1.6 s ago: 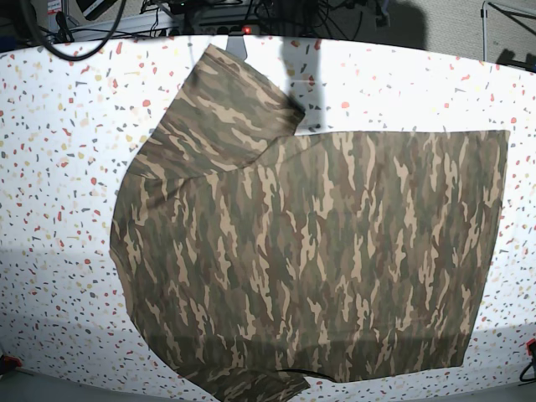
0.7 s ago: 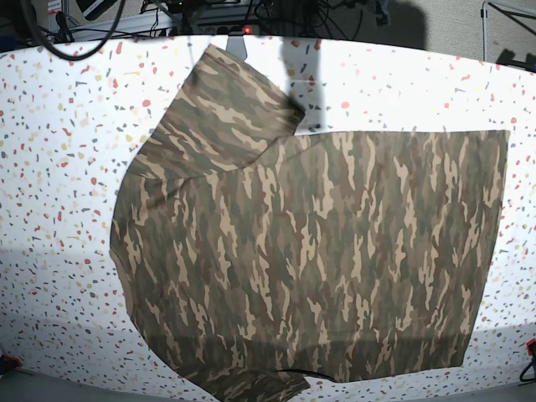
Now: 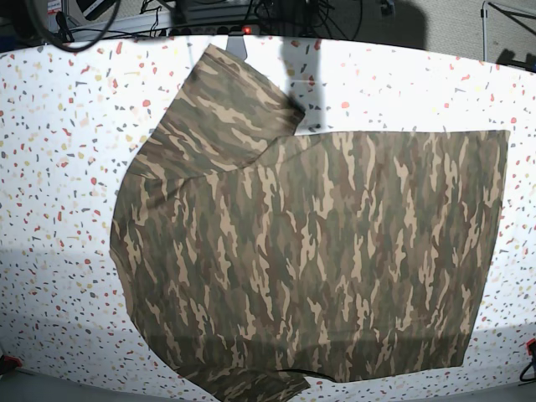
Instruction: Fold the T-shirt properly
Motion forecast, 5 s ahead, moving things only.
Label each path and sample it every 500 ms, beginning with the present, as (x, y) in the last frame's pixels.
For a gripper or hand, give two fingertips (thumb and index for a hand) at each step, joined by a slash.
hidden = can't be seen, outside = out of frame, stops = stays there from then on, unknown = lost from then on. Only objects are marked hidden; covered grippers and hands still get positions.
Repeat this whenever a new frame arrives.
robot's left gripper: outside/(355, 2) outside outside (452, 27)/(438, 20) (474, 76)/(462, 62) (484, 137)/(474, 121) (482, 148)/(475, 132) (491, 150)/(486, 134) (492, 148)/(486, 132) (491, 148)/(484, 133) (485, 139)/(485, 138)
robot's right gripper: (203, 1)/(193, 3) outside outside outside (147, 38)/(139, 52) (137, 47)/(129, 62) (134, 51)/(124, 64) (129, 50)/(120, 64) (127, 53)/(117, 66) (127, 53)/(117, 66) (130, 64)/(120, 77)

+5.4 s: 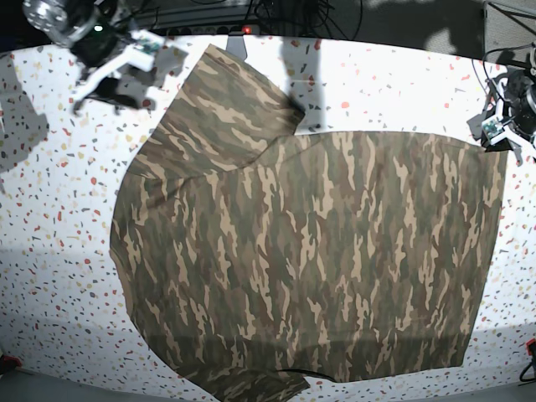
camouflage T-shirt: (296, 238) (296, 238) (296, 238) (296, 239) (296, 240) (296, 241) (296, 238) (298, 222) (299, 197) (301, 181) (298, 192)
robot's left gripper: (484, 143)/(483, 142) (484, 143)/(483, 142) (483, 143)/(483, 142) (483, 143)/(483, 142) (484, 143)/(483, 142) (484, 143)/(483, 142) (481, 146)/(480, 145) (517, 143)/(516, 142) (526, 102)/(525, 101) (519, 71)/(518, 70) (519, 110)/(518, 109)
robot's right gripper: (154, 75)/(144, 99) (169, 94)/(161, 117) (172, 89)/(164, 112) (176, 104)/(168, 127) (194, 113)/(185, 136) (193, 127)/(192, 127) (194, 129)/(194, 129) (172, 93)/(171, 94) (168, 56)/(167, 57) (177, 18)/(176, 19) (154, 69)/(153, 70)

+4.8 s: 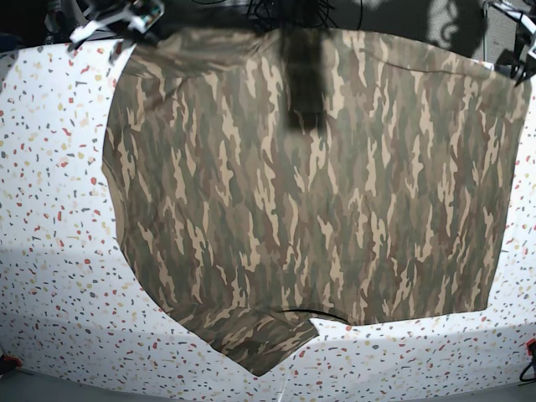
camouflage T-shirt: (301, 178) (292, 212) (292, 218) (292, 223) stops
robot's left gripper: (516, 85)/(515, 85) (527, 147)/(526, 146) (515, 176)/(514, 175) (493, 183)/(492, 182) (494, 191)/(494, 191) (495, 192)/(494, 192) (521, 189)/(505, 180) (533, 168)/(520, 155) (504, 143)/(493, 127) (498, 142)/(494, 137) (492, 132)/(491, 132)
robot's right gripper: (166, 38)/(165, 39) (152, 119)/(152, 120) (148, 158)/(147, 158) (166, 186)/(165, 187) (179, 203)/(178, 204) (182, 217)/(181, 218) (180, 214)/(165, 228) (170, 215)/(156, 232) (170, 182)/(156, 199) (158, 155)/(146, 174) (146, 118)/(137, 138)

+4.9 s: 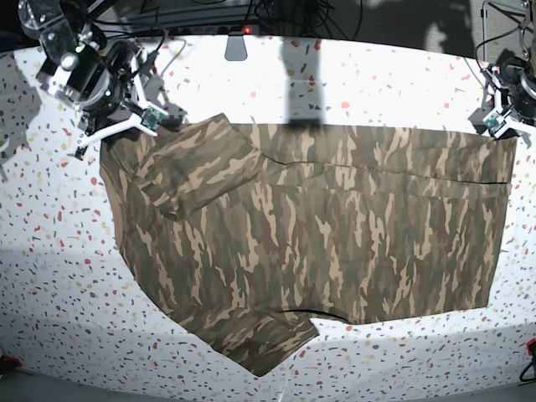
camouflage T-shirt: (292, 226) (293, 224) (293, 222) (290, 194) (292, 182) (292, 181) (292, 181) (292, 182) (291, 181) (287, 175) (284, 166)
robot's left gripper: (492, 132)/(491, 132) (492, 132)/(491, 132) (490, 127)/(489, 126) (502, 99)/(501, 99) (499, 82)/(499, 81) (499, 83)/(498, 82) (500, 90)/(499, 89) (501, 98)/(500, 97) (502, 99)/(502, 98) (502, 99)/(502, 98) (507, 89)/(506, 88)
robot's right gripper: (146, 113)/(136, 134) (130, 116)/(122, 135) (124, 135)/(123, 136) (111, 98)/(110, 99) (98, 52)/(97, 52) (107, 55)/(93, 75) (126, 80)/(114, 102) (140, 70)/(130, 92) (137, 73)/(129, 90) (123, 75)/(123, 76) (122, 48)/(122, 49)

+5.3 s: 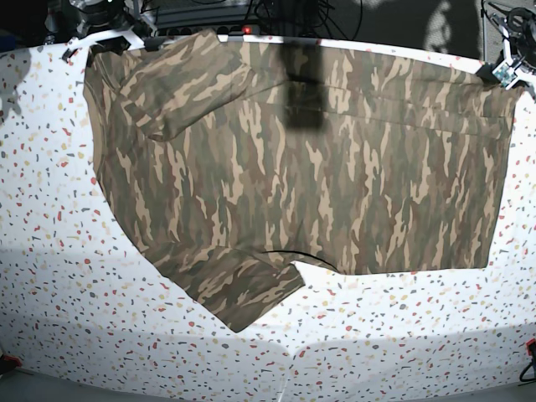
human hand: outside outside outside outside (4, 259)/(7, 228) (3, 237)/(5, 209) (3, 234)/(6, 208) (3, 225)/(7, 207) (5, 222)/(18, 215) (7, 218)/(29, 223) outside
robot's left gripper: (507, 87)/(507, 87) (533, 89)/(520, 73) outside outside/(529, 238) outside/(526, 273) (492, 246)/(477, 246) (499, 248)/(484, 248) (481, 241)/(469, 240) (484, 249)/(479, 249) (503, 239)/(487, 241) (480, 239)/(473, 240)
robot's right gripper: (124, 44)/(123, 45) (136, 39)/(127, 51) (137, 107)/(123, 117) (157, 168)/(142, 176) (152, 180)/(137, 187) stops

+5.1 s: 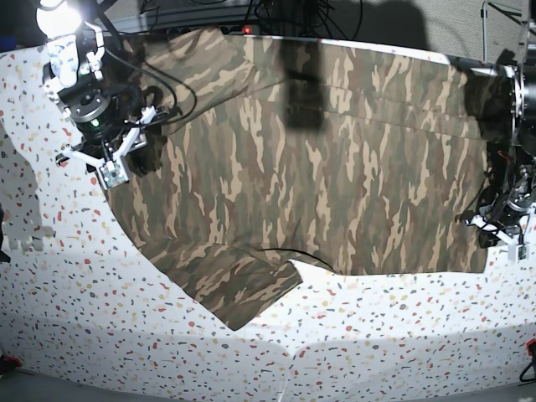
camouflage T-shirt: (284, 157) (284, 157) (284, 157) (284, 157) (284, 157) (285, 159) (290, 173) (296, 186) (301, 169) (301, 149) (297, 137)
robot's left gripper: (477, 240)/(474, 240) (479, 242)/(479, 242) (480, 237)/(479, 237) (482, 241)/(481, 241) (483, 239)/(482, 240) (483, 237)/(482, 237) (485, 239)/(484, 239) (500, 265)/(500, 265) (512, 238)/(511, 238) (523, 206)/(523, 206) (515, 173)/(514, 173)
robot's right gripper: (152, 177)/(137, 185) (147, 206)/(132, 212) (140, 270)/(127, 273) (150, 275)/(132, 280) (161, 266)/(143, 270) (160, 256)/(148, 259) (158, 264)/(157, 264) (170, 304)/(169, 305) (148, 269)/(147, 270) (130, 230)/(129, 230) (108, 193)/(107, 194)

